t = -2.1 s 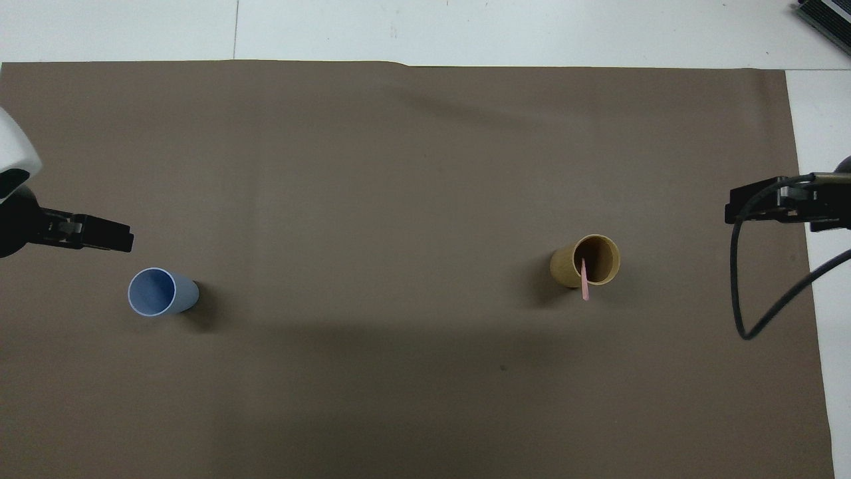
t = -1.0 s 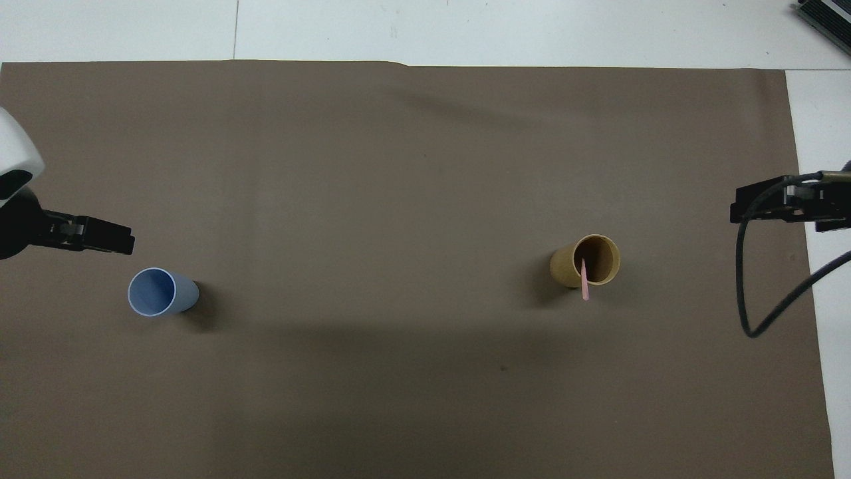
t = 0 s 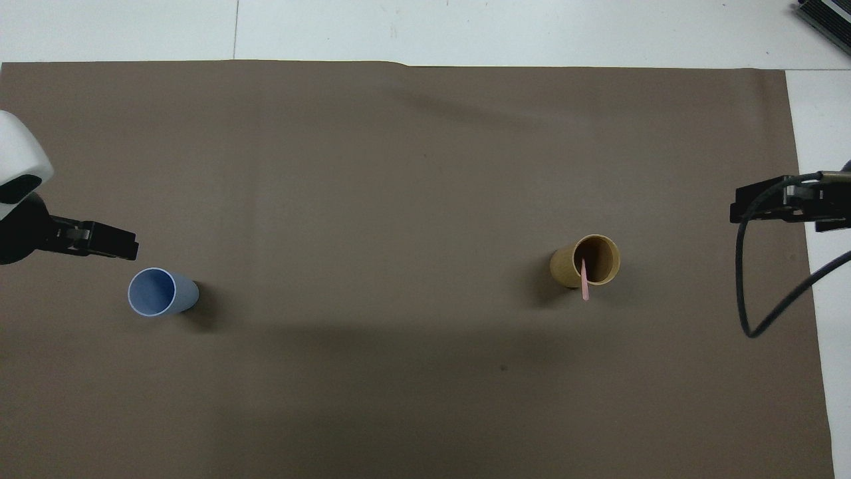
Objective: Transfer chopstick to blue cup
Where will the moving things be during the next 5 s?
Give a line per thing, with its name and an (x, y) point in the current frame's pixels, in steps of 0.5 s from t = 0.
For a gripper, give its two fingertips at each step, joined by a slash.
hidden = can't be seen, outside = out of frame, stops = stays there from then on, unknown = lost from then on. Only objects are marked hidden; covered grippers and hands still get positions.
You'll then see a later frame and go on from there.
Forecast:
blue cup: (162, 293) (162, 293) (162, 293) (162, 293) (162, 293) (162, 293) (162, 293) (165, 294) (204, 282) (295, 283) (338, 278)
robot's left gripper: (129, 249)/(57, 243) (129, 253)/(59, 249) (119, 252)/(55, 252) (127, 275)/(70, 271) (148, 289)/(95, 286) (141, 291)/(118, 290) (135, 291)/(127, 290) (134, 292)/(132, 292) (199, 282)/(196, 282) (273, 286)/(270, 286) (321, 280)/(318, 281)

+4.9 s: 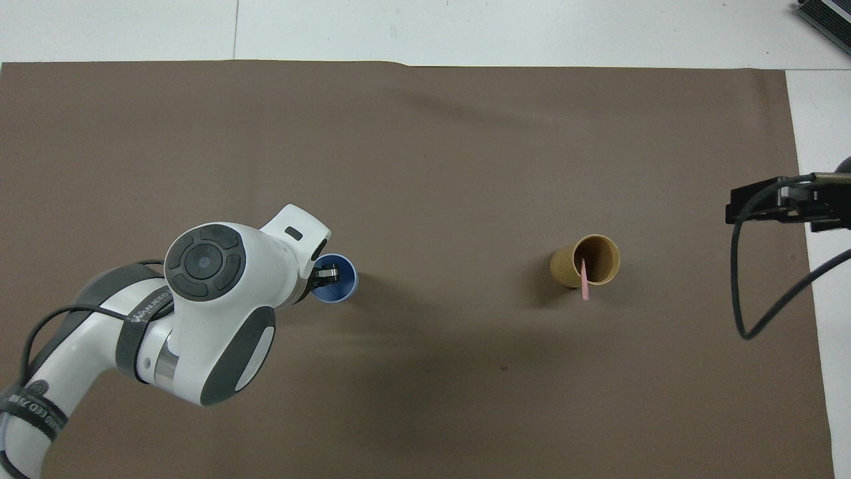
blue cup: (334, 278) (354, 279) stops
robot's left gripper: (313, 281)/(311, 281) (333, 282)/(329, 283) (350, 274)/(312, 282) (316, 245)/(259, 255) (225, 232)/(161, 234) (136, 221)/(63, 221) (122, 217)/(45, 216) stops
robot's right gripper: (812, 220)/(732, 213) (804, 221)/(724, 215) (790, 221)/(711, 215) (778, 222)/(699, 216) (693, 228)/(618, 224) (630, 239)/(560, 235) (613, 257)/(548, 255) (611, 280)/(552, 275) (613, 295)/(561, 290) (603, 296)/(571, 293) (603, 299)/(571, 296)

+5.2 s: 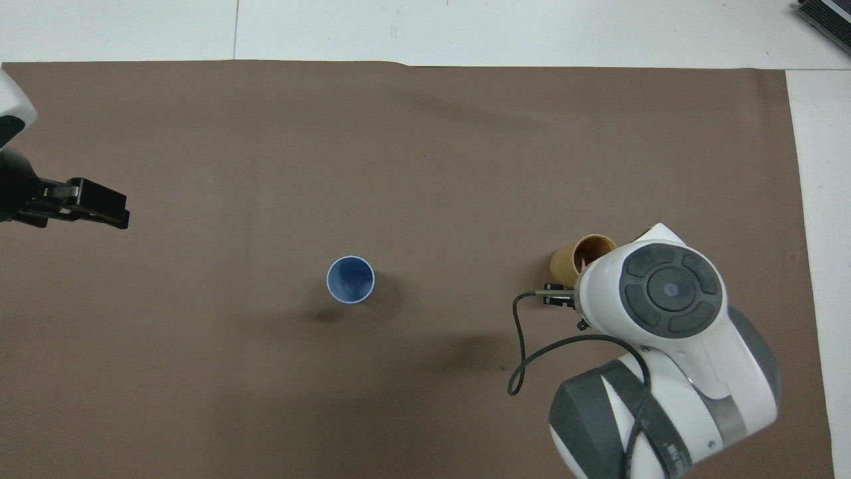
pink chopstick: (584, 279) (586, 279) (588, 274) (601, 258) (626, 245) (632, 237) (631, 240) (584, 268) (537, 283) hidden hidden
robot's right gripper: (602, 299)/(571, 297) (593, 295)/(585, 295) (592, 290)/(586, 289) (612, 275)/(605, 274) (646, 273)/(638, 271) (660, 263)/(653, 261) (667, 272)/(659, 270) (626, 287)/(619, 284) (507, 306)/(500, 302) (359, 320)/(352, 316) (331, 321)/(325, 317)

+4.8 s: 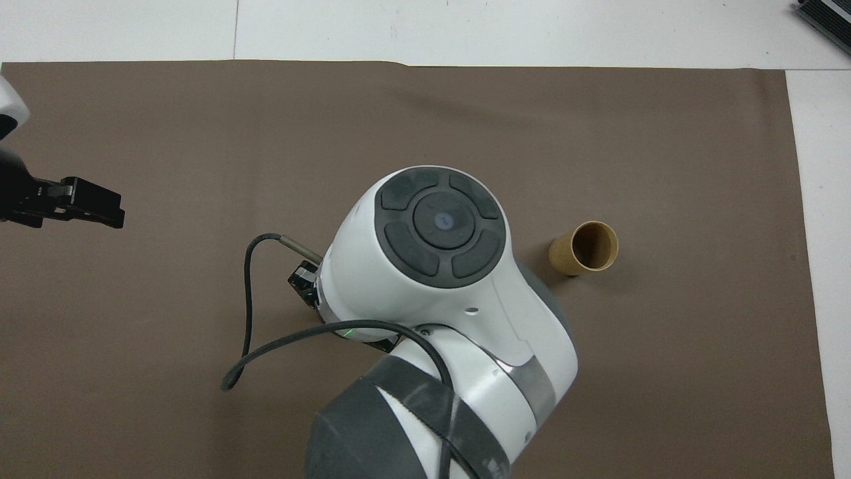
robot's right gripper: (334, 318)/(329, 314) (331, 315)/(326, 311) (337, 306)/(332, 302) (341, 301)/(336, 297) (361, 302)/(329, 276) (385, 301)/(335, 265) (450, 262)/(389, 228) (625, 244)/(551, 223) (727, 218)/(646, 215) (783, 218)/(700, 217) (808, 211)/(725, 214)

